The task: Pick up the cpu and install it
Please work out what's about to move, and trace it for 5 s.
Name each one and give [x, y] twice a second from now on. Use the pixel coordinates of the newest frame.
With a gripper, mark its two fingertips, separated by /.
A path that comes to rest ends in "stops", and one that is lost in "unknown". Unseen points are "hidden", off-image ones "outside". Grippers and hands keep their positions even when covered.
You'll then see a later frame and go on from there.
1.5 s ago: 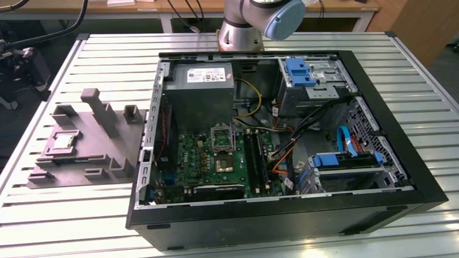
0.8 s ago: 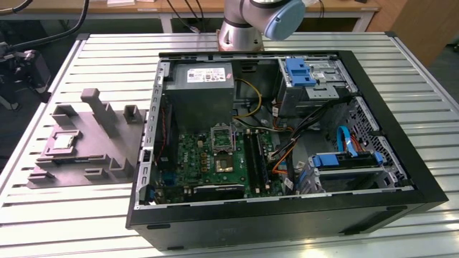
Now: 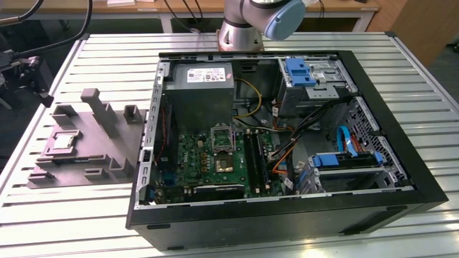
gripper: [51, 108]/[23, 110] [52, 110]/[23, 112] [52, 110]/[24, 112] [52, 110]/[24, 112] [53, 111]/[25, 114] [55, 113]/[27, 116] stops

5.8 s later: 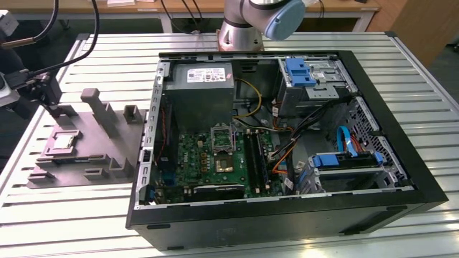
gripper: [59, 119]/[32, 121] [61, 121]/[34, 123] [62, 123]/[36, 125] [63, 124]/[37, 126] [64, 124]/[38, 126] [64, 125]/[38, 127] [65, 126]/[39, 128] [66, 127]/[40, 129] [67, 128]/[41, 130] stops

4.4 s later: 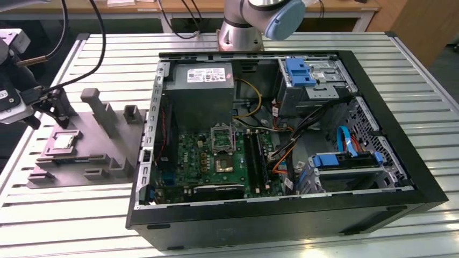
gripper: [67, 129]/[42, 131] [68, 130]/[43, 132] [69, 131]/[44, 133] [70, 132]/[45, 134] [70, 134]/[45, 136] [70, 135]/[46, 137] [71, 136]/[46, 138] [71, 136]/[47, 138] [71, 136]/[47, 138] [72, 137]/[48, 139] [74, 139]/[50, 141]

